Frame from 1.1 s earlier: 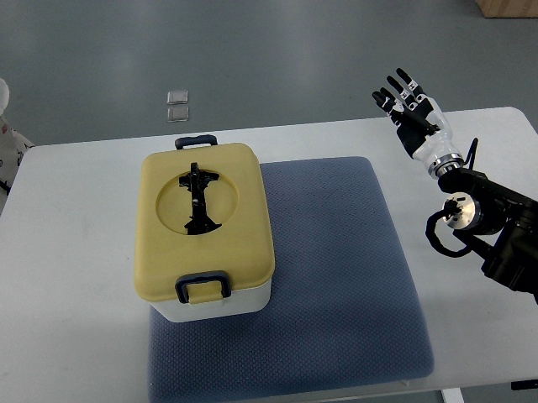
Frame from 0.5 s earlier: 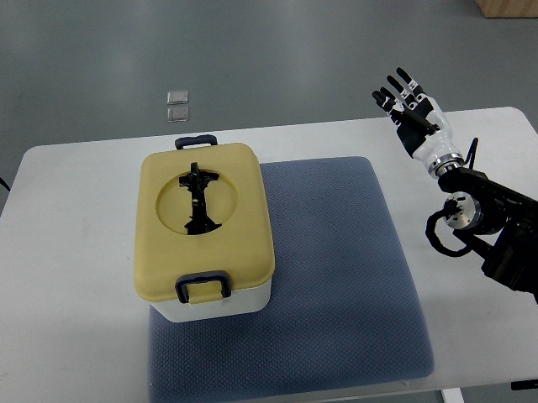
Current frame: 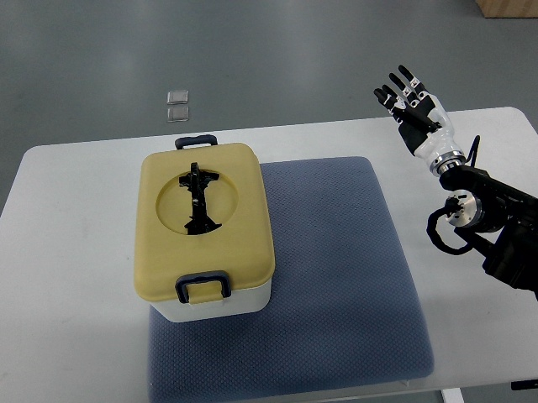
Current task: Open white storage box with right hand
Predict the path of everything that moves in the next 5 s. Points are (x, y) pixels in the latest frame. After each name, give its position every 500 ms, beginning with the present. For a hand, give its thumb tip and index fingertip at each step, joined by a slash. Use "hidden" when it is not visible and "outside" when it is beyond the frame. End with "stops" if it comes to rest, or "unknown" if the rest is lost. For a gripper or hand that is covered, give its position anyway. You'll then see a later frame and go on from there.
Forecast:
yellow lid with black handle: (204, 218) (204, 218) (204, 218) (204, 218) (204, 218) (204, 218) (204, 218) (202, 219) (197, 216) (209, 186) (257, 132)
white and black robot hand: (376, 92)/(383, 86) (375, 74)/(384, 68) (363, 50)/(372, 36) (288, 77)/(269, 21) (228, 168)/(143, 131) (221, 184)/(152, 166) (213, 199)/(161, 201) (208, 205)/(174, 215) (203, 198)/(180, 210) (216, 166)/(191, 176) (271, 110)/(244, 114)

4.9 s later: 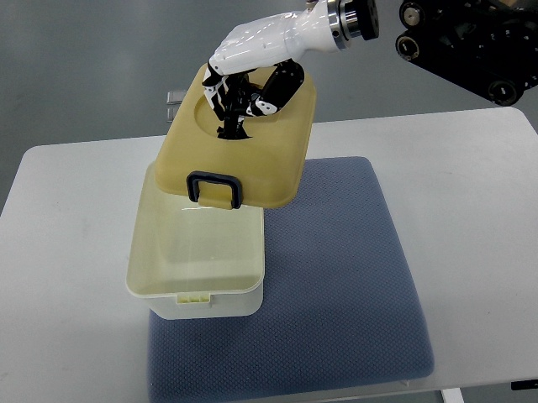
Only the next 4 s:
yellow lid with black handle: (237, 134) (333, 121) (346, 167) (341, 212) (332, 220) stops
white and black robot hand: (250, 112)/(223, 118) (348, 103)/(322, 101) (359, 151)/(336, 149) (353, 196)/(331, 194) (347, 209)/(314, 201) (344, 219)/(294, 170) (358, 114)/(349, 84) (368, 75)/(380, 62) (373, 97)/(385, 94)

